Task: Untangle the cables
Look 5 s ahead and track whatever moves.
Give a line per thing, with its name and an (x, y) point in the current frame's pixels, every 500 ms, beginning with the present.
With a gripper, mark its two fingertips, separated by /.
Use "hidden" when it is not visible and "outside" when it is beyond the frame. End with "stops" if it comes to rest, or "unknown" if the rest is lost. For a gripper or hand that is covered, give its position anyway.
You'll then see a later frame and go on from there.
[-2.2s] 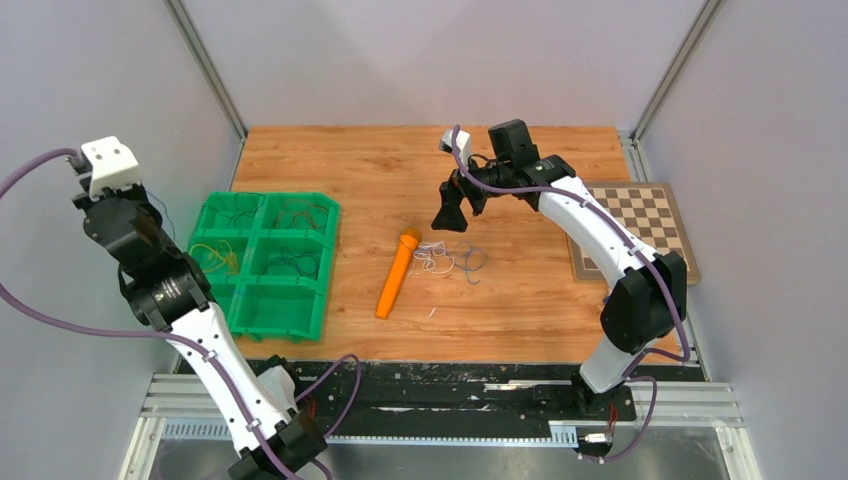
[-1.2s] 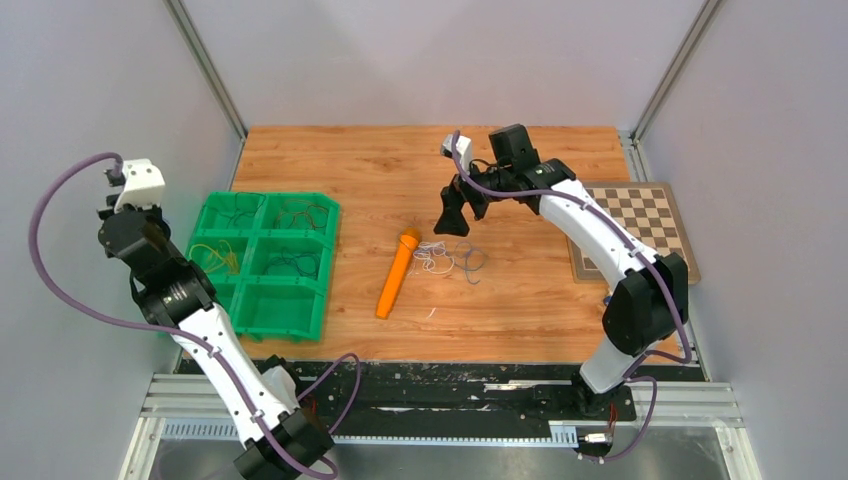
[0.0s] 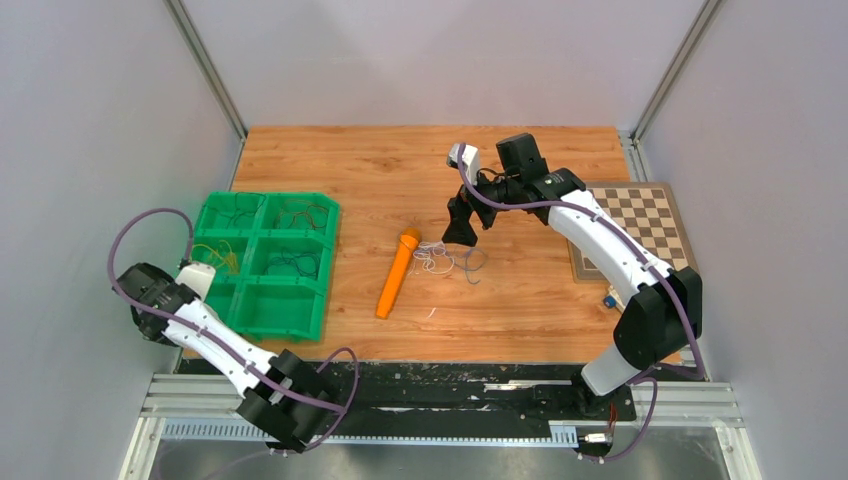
white cable: (433, 259) (433, 259) (433, 259) (433, 259) (433, 259) (433, 259) (434, 257) (423, 243) (423, 253) stops
blue cable: (466, 263) (466, 263) (466, 263) (466, 263) (466, 263) (466, 263) (467, 262) (454, 279) (448, 295) (445, 292) (443, 290)
orange toy microphone: (399, 273) (399, 273) (399, 273) (399, 273) (399, 273) (399, 273) (399, 273) (408, 276) (427, 286) (423, 285) (418, 283)
robot's left gripper: (167, 341)/(167, 341) (174, 345)/(174, 345) (171, 333)/(171, 333) (141, 304)/(183, 315) (175, 231)/(221, 243) (274, 186)/(309, 210) (293, 189)/(325, 211) (358, 206)/(371, 225) (409, 221)/(415, 243) (411, 235)/(414, 250) (420, 248)/(420, 248)
robot's right gripper: (443, 240)/(457, 211) (442, 240)/(457, 211) (442, 240)/(456, 212) (444, 242)/(458, 214) (460, 248)/(475, 223) (453, 265)/(464, 245) (440, 259)/(441, 257) (437, 230)/(437, 229) (426, 242)/(426, 241) stops

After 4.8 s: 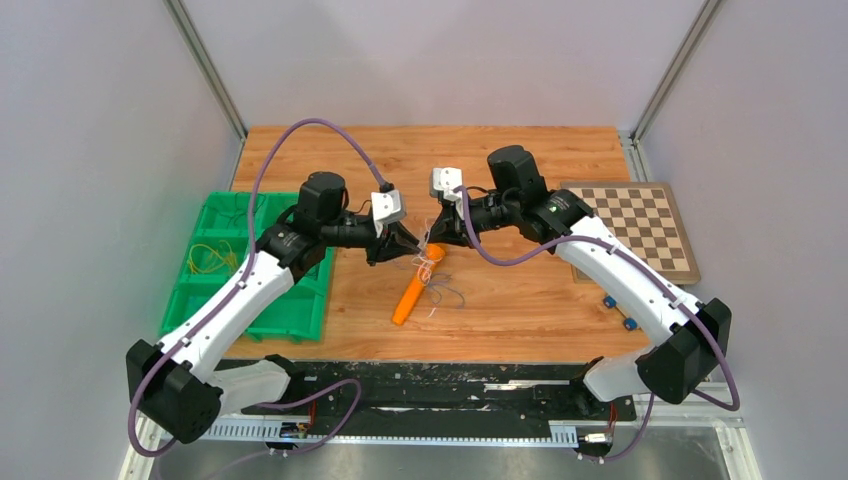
white cable: (425, 260) (424, 246) (431, 213) (427, 191) (391, 131) (410, 111) (411, 137) (414, 133) (412, 151) (373, 137) (354, 186)
blue cable: (443, 290) (445, 289) (441, 281) (444, 249) (458, 239) stops
robot's left gripper: (419, 244)/(420, 250) (413, 239)/(413, 239) (422, 204)/(422, 204) (428, 189)/(428, 189) (392, 105)/(392, 105) (373, 66)/(373, 66) (398, 109)/(398, 109) (398, 110)/(398, 110) (354, 68)/(354, 68) (304, 82)/(304, 82) (304, 169)/(304, 169)
robot's right gripper: (425, 240)/(425, 239) (440, 238)/(441, 228) (433, 215)/(444, 174) (414, 198)/(418, 190) (454, 225)/(455, 224) (459, 237)/(473, 218) (430, 200)/(441, 167) (402, 180)/(403, 178) (437, 205)/(437, 204) (446, 206)/(446, 205) (396, 197)/(396, 196)

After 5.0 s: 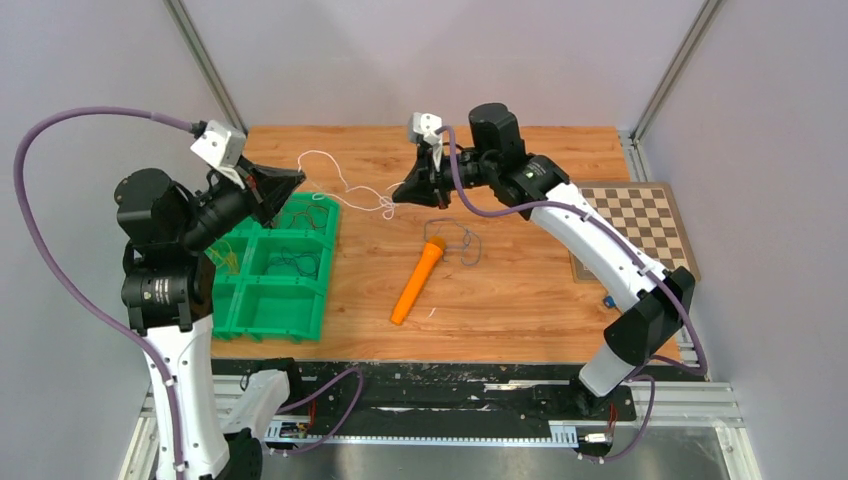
white cable: (352, 190) (279, 296) (269, 308) (269, 302) (274, 302) stops
blue cable: (456, 241) (456, 241) (456, 241) (456, 241) (456, 241) (456, 241) (456, 241) (458, 239) (447, 199) (415, 198) (383, 219)
robot's left gripper: (303, 172)/(303, 172) (247, 260)/(247, 260) (243, 278)/(243, 278) (263, 278)/(263, 278) (270, 288)/(270, 288) (274, 312)/(274, 312) (234, 270)/(270, 284) (242, 245)/(278, 260) (266, 195)/(299, 213) (356, 178)/(374, 210) (382, 200)/(394, 222)
robot's right gripper: (393, 199)/(393, 197) (307, 294)/(307, 292) (282, 300)/(282, 299) (287, 328)/(287, 322) (301, 313)/(304, 287) (362, 275)/(369, 249) (440, 243)/(458, 223) (455, 240)/(466, 229) (456, 183)/(456, 182) (396, 200)/(396, 198) (365, 196)/(365, 195)

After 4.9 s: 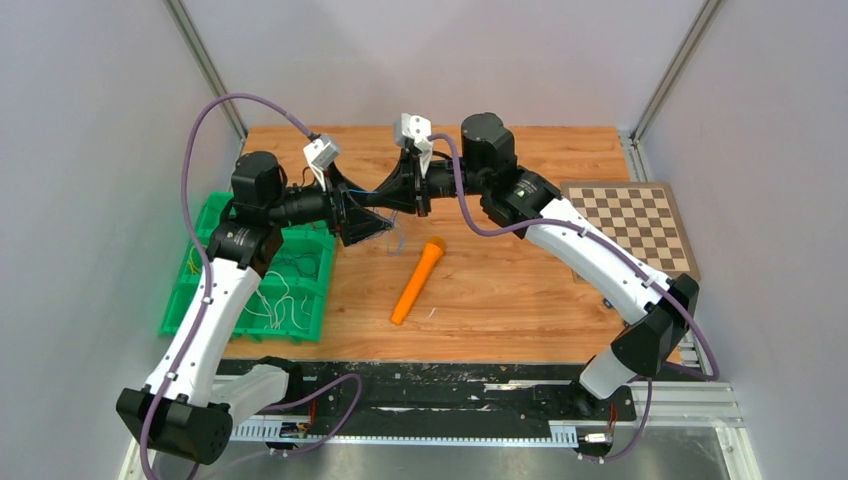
blue cable: (387, 223) (363, 204) (323, 193) hidden hidden hidden hidden hidden hidden hidden hidden
robot's left gripper: (380, 202)/(393, 223) (389, 203)/(397, 214) (337, 194)/(337, 194) (241, 250)/(241, 250) (180, 308)/(180, 308) (151, 284)/(181, 295) (181, 270)/(209, 281) (108, 277)/(147, 302) (100, 254)/(123, 292) (80, 263)/(99, 308) (109, 255)/(133, 292)
robot's right gripper: (368, 201)/(368, 200) (351, 180)/(351, 179) (376, 208)/(384, 192) (400, 227)/(414, 193) (409, 236)/(422, 203) (412, 237)/(425, 204) (416, 234)/(431, 201) (416, 236)/(430, 203) (407, 235)/(419, 206) stops

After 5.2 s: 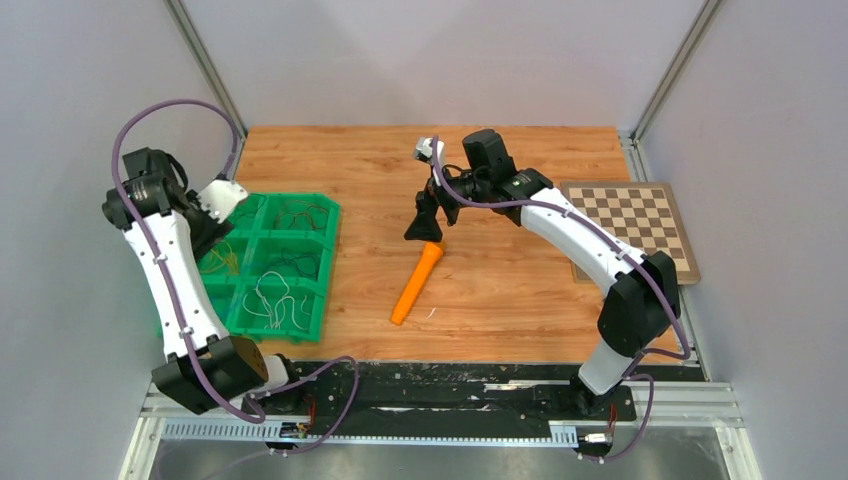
robot's left gripper: (182, 244)/(200, 260) (245, 291)/(258, 296) (237, 296)/(248, 302) (241, 286)/(250, 291) (247, 292)/(254, 296) (238, 287)/(238, 287) (213, 322)/(213, 322) (200, 303)/(200, 303) (206, 303)/(225, 306) (227, 270)/(248, 279) (251, 252)/(263, 260)
robot's right gripper: (405, 236)/(416, 209) (414, 243)/(426, 215) (411, 235)/(424, 208) (411, 238)/(424, 210) (411, 237)/(425, 209) (412, 237)/(426, 208) (413, 238)/(427, 210) (413, 239)/(427, 210) (415, 242)/(429, 214) (420, 245)/(434, 215) (445, 257)/(460, 223)

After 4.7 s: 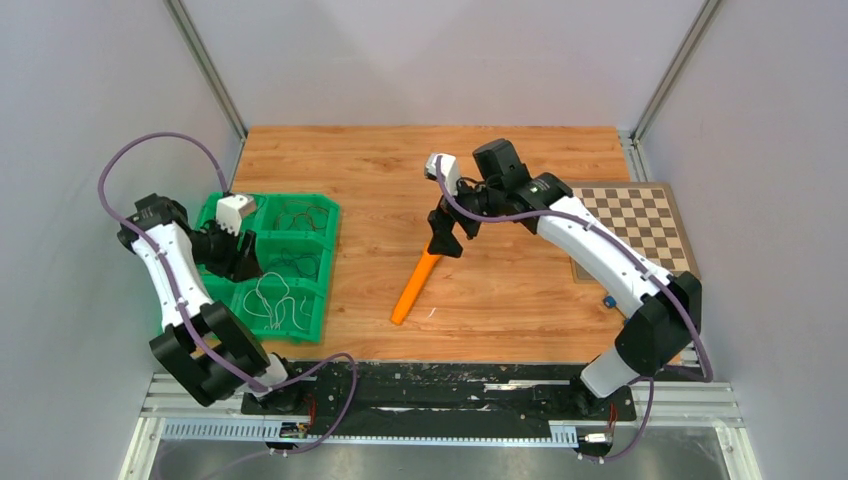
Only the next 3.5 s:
robot's left gripper: (247, 264)/(263, 273) (257, 254)/(266, 262) (270, 273)/(276, 282) (272, 283)/(272, 283) (276, 316)/(276, 316) (245, 272)/(267, 301) (296, 184)/(326, 202) unknown
robot's right gripper: (429, 250)/(443, 218) (448, 255)/(463, 221) (452, 254)/(468, 220) (453, 253)/(469, 220) (453, 254)/(469, 221) (457, 251)/(475, 219) (512, 210)/(541, 194) unknown

